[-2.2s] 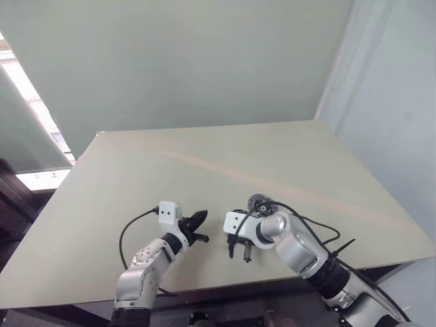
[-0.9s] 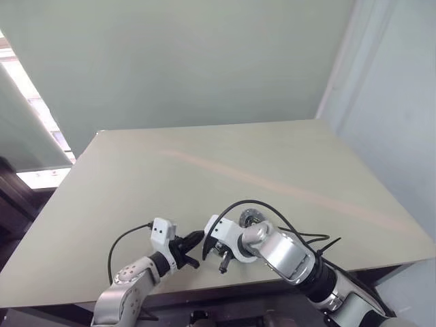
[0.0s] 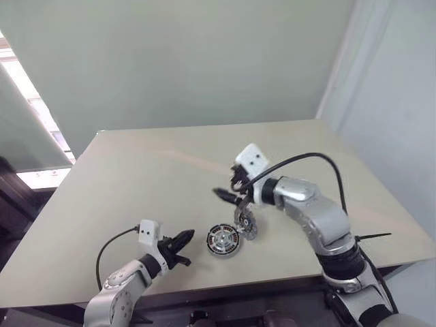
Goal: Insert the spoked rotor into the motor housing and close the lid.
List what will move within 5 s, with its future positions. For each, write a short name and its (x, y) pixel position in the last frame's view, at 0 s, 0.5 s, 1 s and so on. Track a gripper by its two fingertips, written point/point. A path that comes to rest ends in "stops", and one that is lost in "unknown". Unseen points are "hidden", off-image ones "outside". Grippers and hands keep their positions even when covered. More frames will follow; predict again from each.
gray motor housing with lid: (230, 234) (230, 234) (225, 239) stops
right gripper: (213, 190)/(230, 178) (259, 215)/(260, 208) (217, 232)/(230, 221) (223, 222)/(237, 205) (233, 234)/(239, 213) (228, 240)/(233, 218) (226, 245)/(230, 222) (225, 249)/(228, 226) (223, 246)/(226, 225) (220, 243)/(226, 223) (221, 246)/(226, 224)

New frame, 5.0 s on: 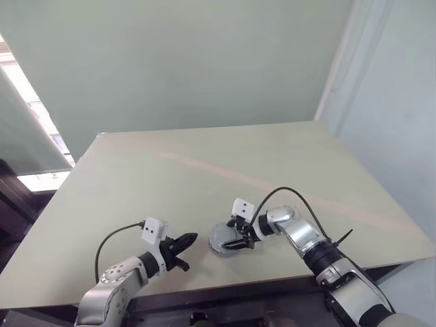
left gripper: (198, 234)/(196, 233) (199, 235)/(197, 235) (199, 236)/(197, 236) (204, 236)/(202, 235) (211, 236)/(209, 235) (215, 238)/(213, 236) (215, 237)/(213, 235) (216, 235)/(213, 234) (215, 234)/(213, 233) (213, 235)/(211, 233) (209, 235)/(206, 233)
right gripper: (221, 246)/(226, 224) (220, 245)/(226, 224) (219, 245)/(225, 225) (219, 246)/(225, 225) (220, 246)/(225, 225) (221, 246)/(227, 225) (224, 238)/(231, 220) (231, 217)/(237, 218) (236, 223)/(248, 236) (234, 229)/(242, 239) (232, 230)/(236, 238)

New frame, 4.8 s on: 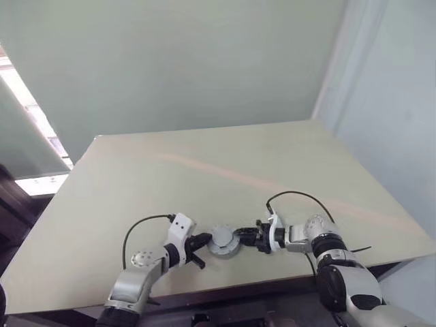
gray motor housing with lid: (224, 241) (221, 240) (220, 240) (214, 239) (207, 227) (201, 216) (199, 217) (192, 217) (177, 213) (161, 209) (154, 215)
left gripper: (212, 235)/(209, 233) (209, 235)/(205, 233) (205, 231)/(193, 229) (189, 214)/(173, 220) (190, 210)/(182, 222) (193, 208)/(190, 225) (195, 208)/(190, 225) (191, 208)/(185, 224) (175, 204)/(172, 220) (159, 200)/(158, 215) (154, 206)/(155, 219)
right gripper: (233, 232)/(238, 241) (232, 230)/(236, 238) (231, 231)/(235, 239) (227, 232)/(230, 240) (221, 221)/(223, 230) (215, 212)/(217, 221) (213, 213)/(216, 222) (213, 219)/(217, 222) (213, 229)/(221, 218) (213, 238)/(225, 215) (216, 243)/(228, 219)

